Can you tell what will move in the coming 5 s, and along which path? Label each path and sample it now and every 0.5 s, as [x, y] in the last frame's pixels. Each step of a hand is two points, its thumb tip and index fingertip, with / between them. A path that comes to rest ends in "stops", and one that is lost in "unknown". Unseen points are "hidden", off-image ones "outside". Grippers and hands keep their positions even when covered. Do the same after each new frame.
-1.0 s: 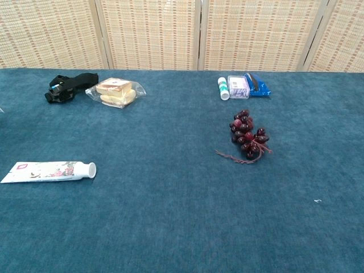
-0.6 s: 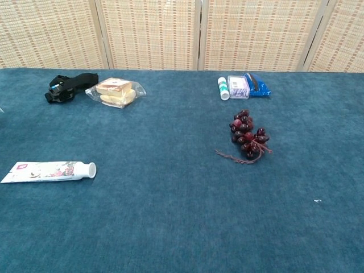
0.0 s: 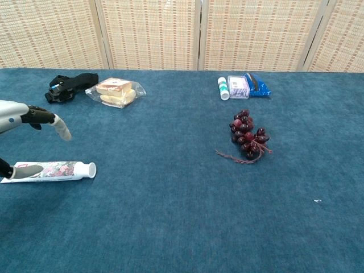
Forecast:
white floral toothpaste tube: [50, 172] [50, 172] [50, 172] [45, 174] [45, 175] [50, 170] [55, 152] [79, 119] [110, 107] [130, 106] [131, 104]
left robot hand: [43, 168]/[69, 139] [55, 177]/[77, 153] [56, 184]/[73, 162] [53, 184]/[67, 165] [56, 184]/[66, 166] [60, 176]/[70, 159] [64, 158]/[74, 141] [85, 126]/[96, 107] [116, 114]/[129, 94] [135, 113]/[147, 91] [138, 110]/[148, 89]
right robot hand: outside outside outside outside outside outside outside [343, 57]/[315, 25] [251, 77]/[212, 50] [212, 92]/[175, 67] [202, 101]/[166, 76]

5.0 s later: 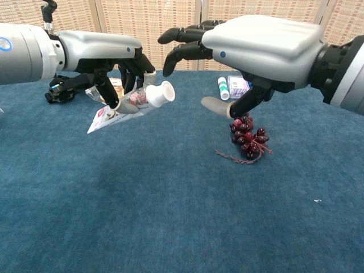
white floral toothpaste tube: [131, 104] [131, 105] [125, 105] [115, 103] [110, 100] [106, 100] [106, 100] [106, 100] [102, 101] [92, 123] [103, 149]
left robot hand: [138, 110]/[148, 89] [139, 110]/[150, 88] [137, 109]/[146, 90] [135, 109]/[143, 92] [135, 106]/[142, 89] [132, 105]/[138, 88] [133, 106]/[140, 88] [134, 105]/[141, 86] [129, 105]/[135, 88] [115, 127]/[122, 113] [100, 135]/[115, 121]
right robot hand: [202, 101]/[166, 76] [196, 106]/[161, 82] [196, 111]/[163, 88] [200, 115]/[169, 96] [200, 119]/[169, 101] [205, 117]/[176, 101] [205, 115]/[179, 102] [204, 115]/[177, 100] [208, 109]/[180, 92] [274, 63]/[245, 40] [329, 62]/[300, 39]

